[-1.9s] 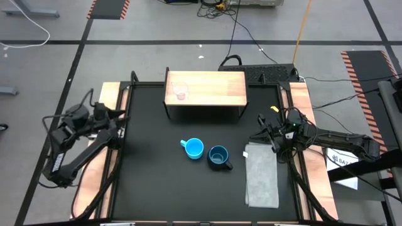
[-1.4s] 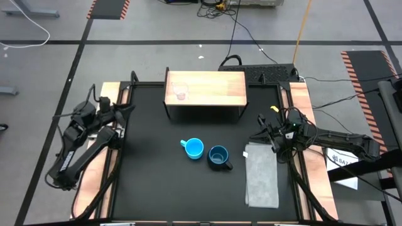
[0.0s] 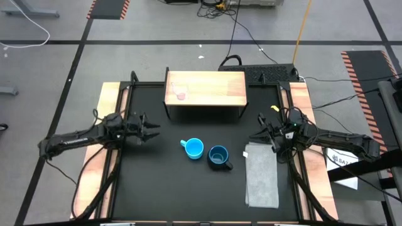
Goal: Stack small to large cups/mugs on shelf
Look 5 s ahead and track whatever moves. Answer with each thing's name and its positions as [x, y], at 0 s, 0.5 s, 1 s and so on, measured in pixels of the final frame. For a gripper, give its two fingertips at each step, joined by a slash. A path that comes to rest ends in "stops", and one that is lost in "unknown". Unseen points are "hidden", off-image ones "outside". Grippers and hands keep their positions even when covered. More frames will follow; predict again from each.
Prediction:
left gripper: [160, 126]/[160, 134] [160, 133]/[159, 142] [160, 135]/[159, 143] [161, 132]/[160, 141] [170, 133]/[169, 142] [183, 137]/[180, 146] [186, 142]/[182, 150] [188, 143]/[183, 150] [193, 145]/[187, 152] [194, 149]/[188, 155] [194, 151]/[189, 156]

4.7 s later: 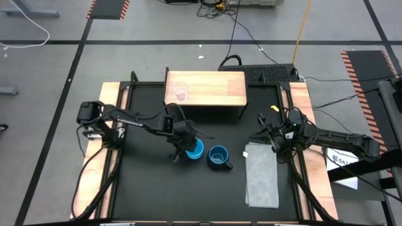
light blue mug: [193, 148] [193, 148] [194, 147] [193, 144] [190, 137] [184, 131] [176, 125] [168, 123] [159, 122] [154, 120] [164, 125]
left gripper: [193, 150]/[188, 156] [194, 152]/[190, 156] [193, 152]/[190, 155] [191, 149]/[190, 152] [189, 144]/[188, 146] [183, 138]/[181, 141] [174, 133]/[173, 135] [165, 131]/[164, 134] [153, 130]/[153, 132] [147, 127]/[148, 130] [158, 132]/[158, 135]

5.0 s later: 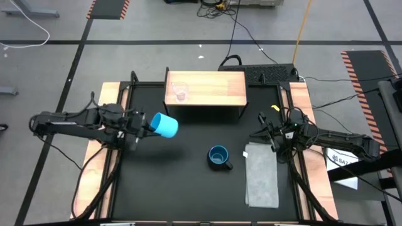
light blue mug: [164, 125] [165, 127] [166, 129] [168, 124] [170, 119] [186, 106] [198, 91] [202, 78] [205, 77] [204, 81] [206, 83]
left gripper: [158, 132]/[158, 135] [160, 134]/[160, 137] [160, 137]/[161, 139] [163, 132]/[164, 134] [165, 127]/[166, 129] [182, 114]/[183, 117] [195, 99]/[196, 102] [202, 85]/[202, 87] [207, 85]/[205, 87] [207, 87]/[205, 89] [208, 89]/[206, 91]

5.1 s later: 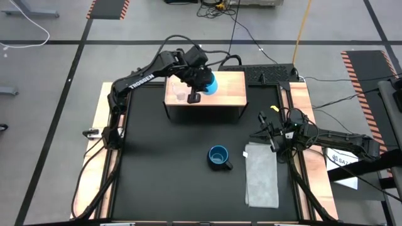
left gripper: [209, 90]/[207, 92] [207, 95]/[205, 97] [207, 95]/[205, 97] [207, 95]/[205, 97] [207, 95]/[205, 97] [207, 96]/[205, 98] [206, 98]/[204, 100] [207, 98]/[205, 100] [208, 98]/[206, 100] [209, 92]/[207, 95] [205, 90]/[203, 93]

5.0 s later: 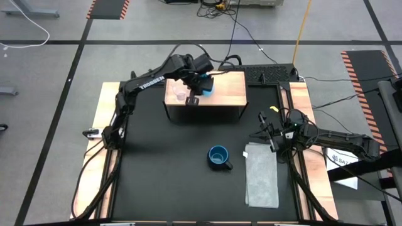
light blue mug: [203, 85] [203, 85] [203, 88] [203, 92] [203, 95] [203, 94] [204, 93] [204, 92] [205, 91] [205, 90] [202, 89]
left gripper: [205, 90]/[203, 93] [203, 92]/[201, 95] [204, 95]/[202, 98] [204, 98]/[202, 100] [205, 101]/[203, 103] [206, 99]/[204, 101] [205, 97]/[203, 99] [204, 96]/[202, 99] [205, 95]/[202, 99] [205, 94]/[201, 98] [202, 92]/[198, 96]

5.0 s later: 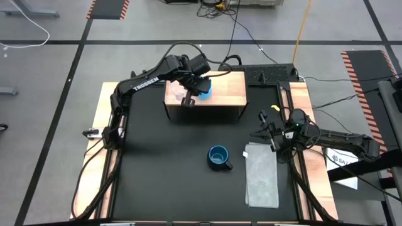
left gripper: [202, 92]/[198, 96] [203, 91]/[198, 95] [203, 90]/[199, 95] [204, 89]/[200, 94] [206, 87]/[201, 92] [211, 83]/[207, 86] [204, 75]/[201, 77] [193, 66]/[192, 68] [166, 62]/[166, 64] [146, 56]/[144, 58] [116, 57]/[116, 60]

